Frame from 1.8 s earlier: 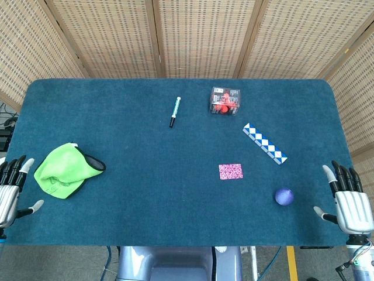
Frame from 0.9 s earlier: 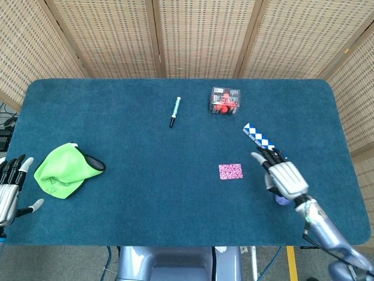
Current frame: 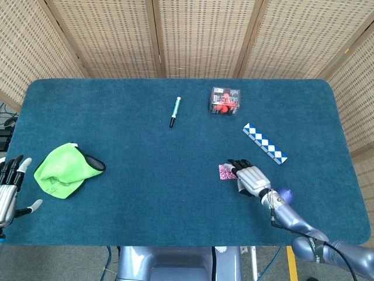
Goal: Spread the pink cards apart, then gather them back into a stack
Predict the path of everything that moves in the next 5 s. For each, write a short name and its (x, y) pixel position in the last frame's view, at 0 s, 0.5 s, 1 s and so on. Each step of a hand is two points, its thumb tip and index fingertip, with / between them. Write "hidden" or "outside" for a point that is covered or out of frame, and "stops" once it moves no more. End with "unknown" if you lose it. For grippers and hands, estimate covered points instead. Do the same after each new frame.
pink patterned card: (231, 172) (229, 180) (226, 192) (224, 204) stops
pink patterned card: (231, 172) (230, 174) (231, 178) (233, 180) (231, 181) (222, 184) (213, 186) stops
right robot hand: (239, 181)/(225, 166) (238, 192)/(223, 178) (237, 205)/(220, 192) (237, 205)/(219, 192) (236, 196)/(220, 181) (227, 201)/(211, 187) (217, 195)/(201, 180) (224, 182)/(214, 162) (231, 177)/(223, 156) (233, 181)/(226, 159) (233, 181)/(228, 161)

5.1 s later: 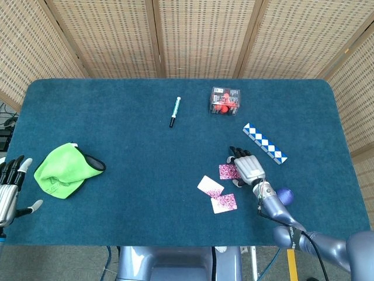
pink patterned card: (231, 172) (231, 171) (230, 171) (229, 172) (229, 183) (228, 200) (227, 202) stops
right robot hand: (233, 180)/(228, 162) (232, 180)/(228, 162) (232, 180)/(228, 162) (232, 180)/(227, 163) (233, 191)/(228, 172) (235, 209)/(227, 191) (232, 210)/(224, 193) (232, 212)/(224, 195) (231, 212)/(224, 195) (224, 197)/(220, 176) (212, 197)/(211, 173)

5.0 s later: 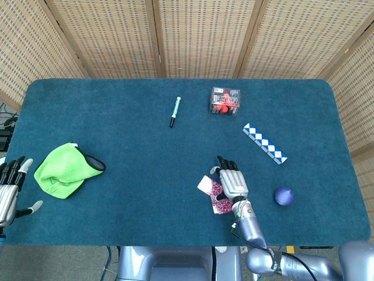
pink patterned card: (210, 187) (210, 187) (210, 186) (212, 183) (212, 182) (211, 181) (210, 181) (212, 184) (220, 199) (223, 204) (224, 204)
right robot hand: (212, 197)/(211, 173) (209, 197)/(208, 174) (209, 196)/(210, 173) (212, 192)/(214, 170) (212, 190)/(214, 171) (211, 190)/(213, 174) (210, 190)/(213, 173) (213, 194)/(214, 176) (222, 206)/(222, 190) (226, 211)/(225, 195) (228, 212)/(226, 195)

